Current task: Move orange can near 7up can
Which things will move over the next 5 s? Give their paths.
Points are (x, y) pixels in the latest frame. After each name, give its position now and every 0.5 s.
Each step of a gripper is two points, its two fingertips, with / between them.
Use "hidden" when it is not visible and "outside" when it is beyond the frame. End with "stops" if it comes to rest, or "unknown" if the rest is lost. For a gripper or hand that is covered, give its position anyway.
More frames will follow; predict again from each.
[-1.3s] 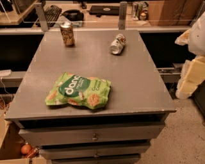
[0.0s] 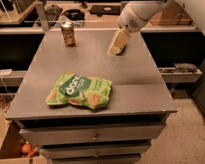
orange can: (68, 34) (68, 34) (68, 34) (68, 34) (68, 34) (68, 34) (68, 34) (70, 30) (75, 28) (80, 28) (89, 34)
robot gripper: (110, 55)/(117, 24) (96, 51)/(103, 24) (89, 48)/(97, 24) (76, 45)/(84, 23) (65, 42)/(72, 23) (61, 40)/(68, 23) (61, 37)/(65, 26) (63, 32)/(67, 25) (68, 29)/(71, 23) (73, 30)/(76, 23) (84, 36)/(86, 29)

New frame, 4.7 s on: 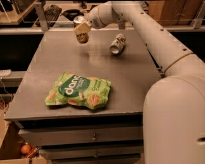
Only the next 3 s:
orange can: (81, 29) (92, 35) (99, 38) (101, 38) (102, 38) (103, 38) (104, 38)
robot gripper: (75, 31)/(78, 24) (86, 36)/(88, 30) (93, 39)/(95, 32) (95, 39)/(97, 32) (102, 41)/(105, 30) (110, 44)/(115, 25) (119, 47)/(126, 21)

